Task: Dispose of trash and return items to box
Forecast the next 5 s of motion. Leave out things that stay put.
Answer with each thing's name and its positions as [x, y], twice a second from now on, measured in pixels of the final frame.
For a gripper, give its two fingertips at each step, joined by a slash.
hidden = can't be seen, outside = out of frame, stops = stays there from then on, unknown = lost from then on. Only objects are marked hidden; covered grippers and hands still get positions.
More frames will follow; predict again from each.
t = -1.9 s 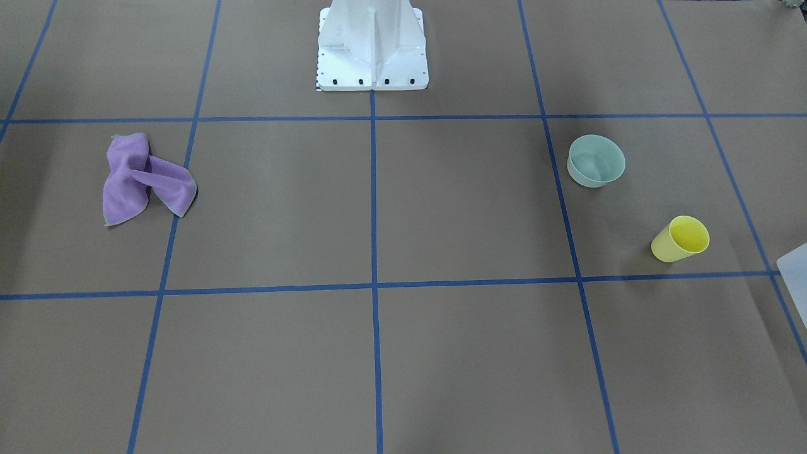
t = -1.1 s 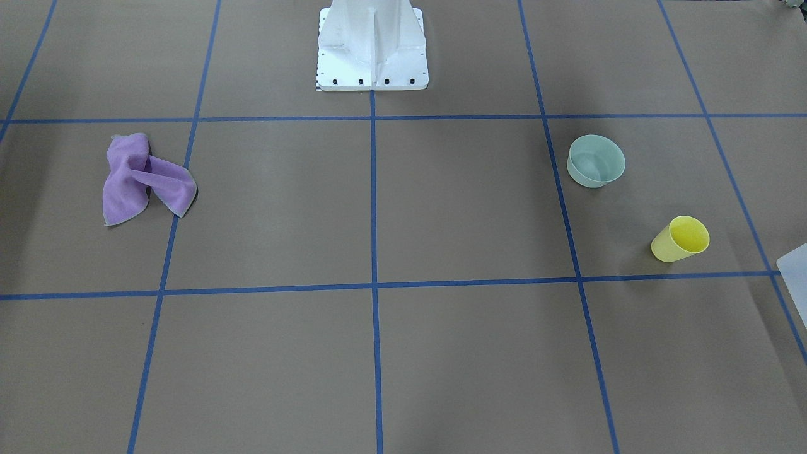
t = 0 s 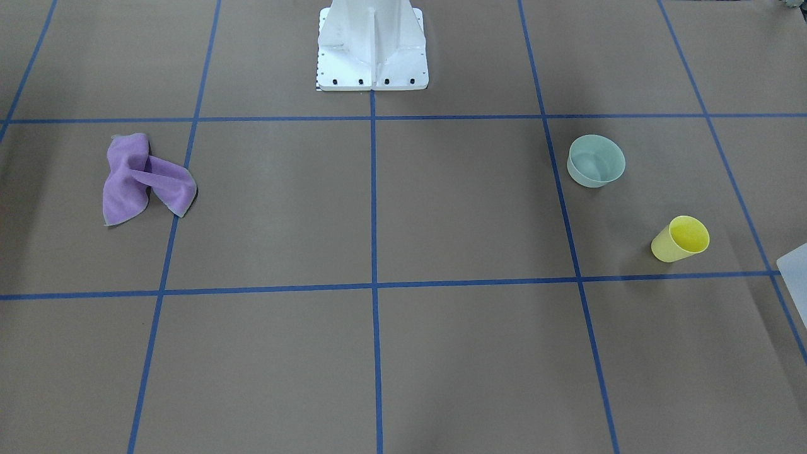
pale green bowl: [595, 161] [595, 161] [595, 161] [595, 161] [595, 161] [595, 161] [595, 161] [595, 160] [597, 155] [601, 151] [679, 162]
right gripper: outside outside outside outside [681, 219]/[699, 216] [655, 200]/[673, 196] [626, 178]/[647, 174] [605, 160]/[625, 157] [610, 155]/[623, 153] [619, 150]/[624, 150] [692, 159]/[697, 159]

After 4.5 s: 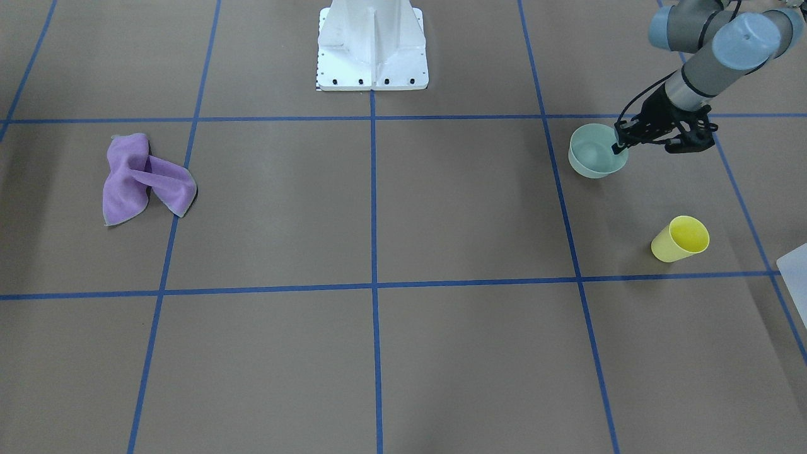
pale green bowl: [598, 150] [676, 162] hidden hidden hidden hidden hidden hidden hidden hidden hidden
right gripper: [615, 150]/[620, 150] [689, 158]/[694, 158] outside outside outside outside outside outside outside outside outside

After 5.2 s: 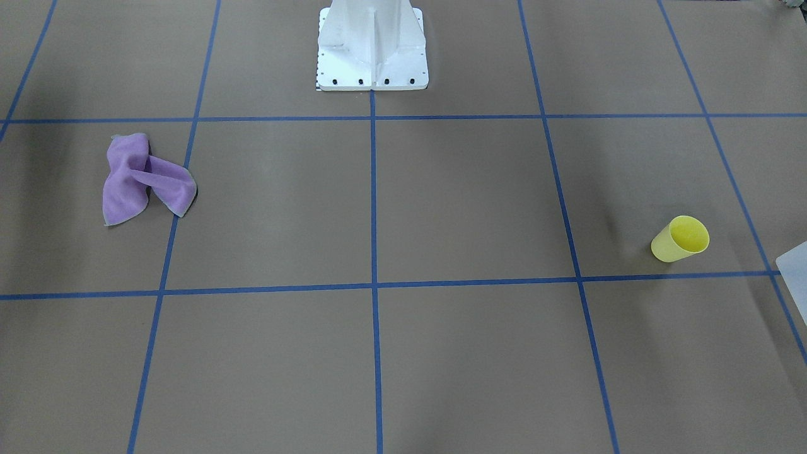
purple cloth: [144, 179] [144, 179] [144, 179] [144, 179] [145, 180] [114, 180] [66, 179] [29, 179] hidden hidden hidden
left gripper: outside outside outside [140, 188]/[139, 173] [141, 182]/[141, 173] [106, 177]/[107, 170] [53, 171]/[54, 165] [11, 166]/[13, 161] outside outside outside
right gripper: outside outside outside outside outside outside outside [718, 225]/[732, 221] [705, 231]/[720, 227] [696, 235]/[710, 232] [698, 234]/[707, 231]

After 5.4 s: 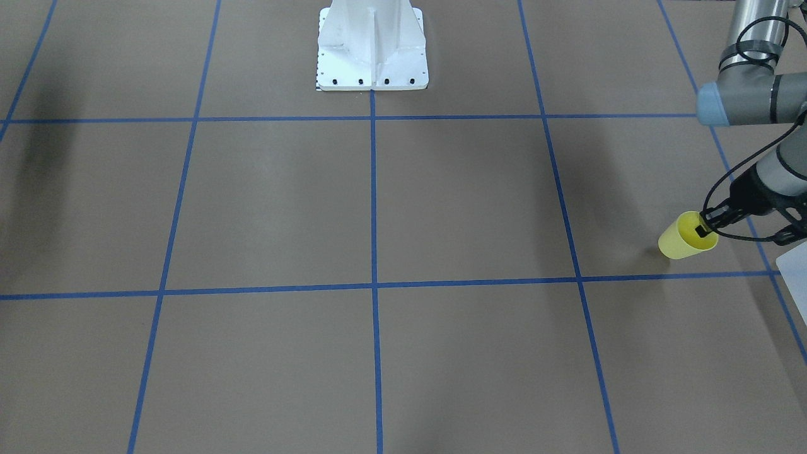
yellow cup: [687, 236] [752, 224] hidden hidden hidden hidden hidden hidden hidden hidden hidden
right gripper: [699, 233]/[705, 231] [763, 220]/[769, 220] outside outside outside outside outside outside outside outside outside

